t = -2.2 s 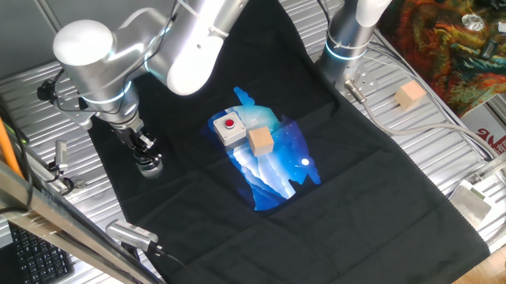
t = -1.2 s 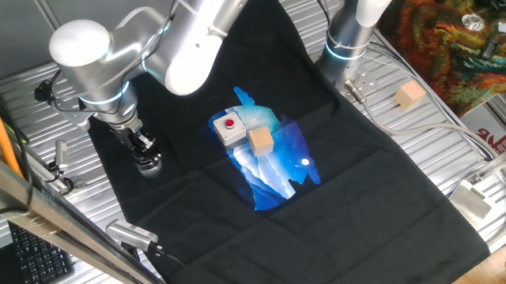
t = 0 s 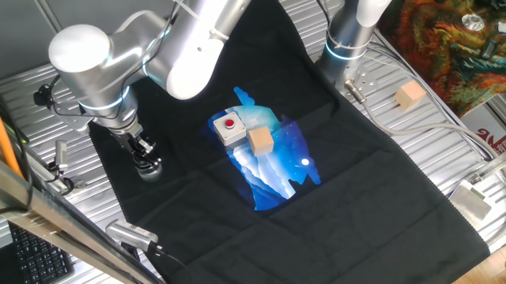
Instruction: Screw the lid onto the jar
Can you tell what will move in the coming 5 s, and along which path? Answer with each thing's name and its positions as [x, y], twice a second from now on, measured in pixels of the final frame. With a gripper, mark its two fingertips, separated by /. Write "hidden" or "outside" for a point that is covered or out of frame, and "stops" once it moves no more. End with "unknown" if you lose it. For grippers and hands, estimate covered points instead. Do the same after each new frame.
clear glass jar: [149, 169] [149, 172] [150, 175] [151, 177] stops
black jar lid: [145, 161] [145, 164] [147, 167] [148, 169] stops
gripper: [152, 163]/[135, 151] [153, 166]/[136, 154] [154, 170]/[137, 158] [155, 172]/[139, 160] stops

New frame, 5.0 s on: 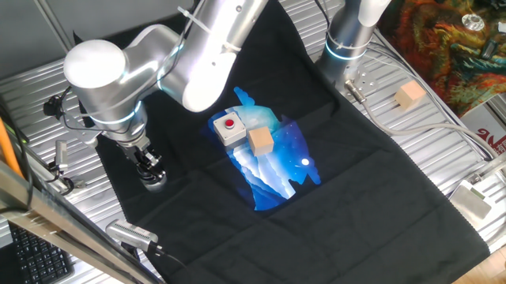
gripper: [156, 174]/[139, 162] [158, 174]/[137, 159] [158, 174]/[136, 160] [159, 173]/[133, 163] [160, 168]/[131, 168] [160, 164]/[131, 174] [159, 162]/[133, 178] stops

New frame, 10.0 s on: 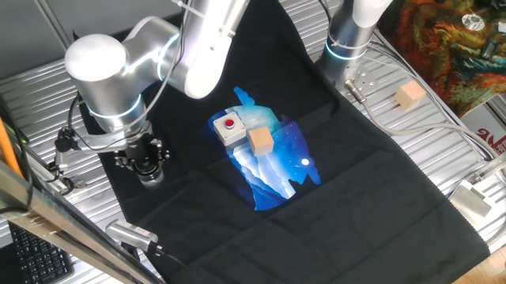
gripper: [158, 164]/[135, 167] [158, 165]/[135, 167] [158, 164]/[135, 166] [158, 164]/[135, 167] [158, 164]/[135, 167] [158, 164]/[135, 167] [158, 164]/[135, 166] [157, 164]/[135, 164] [154, 164]/[133, 161] [153, 166]/[133, 159] [151, 168]/[135, 156]

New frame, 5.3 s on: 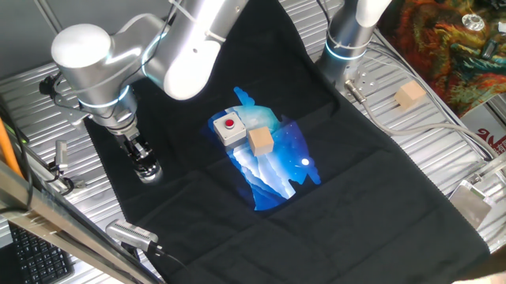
gripper: [149, 169]/[136, 154] [147, 169]/[137, 153] [148, 169]/[138, 153] [147, 169]/[137, 153] [147, 170]/[137, 153] [147, 169]/[137, 153] [148, 171]/[135, 151] [145, 167]/[130, 145] [149, 153]/[132, 126] [178, 127]/[165, 106] [193, 117]/[180, 97]

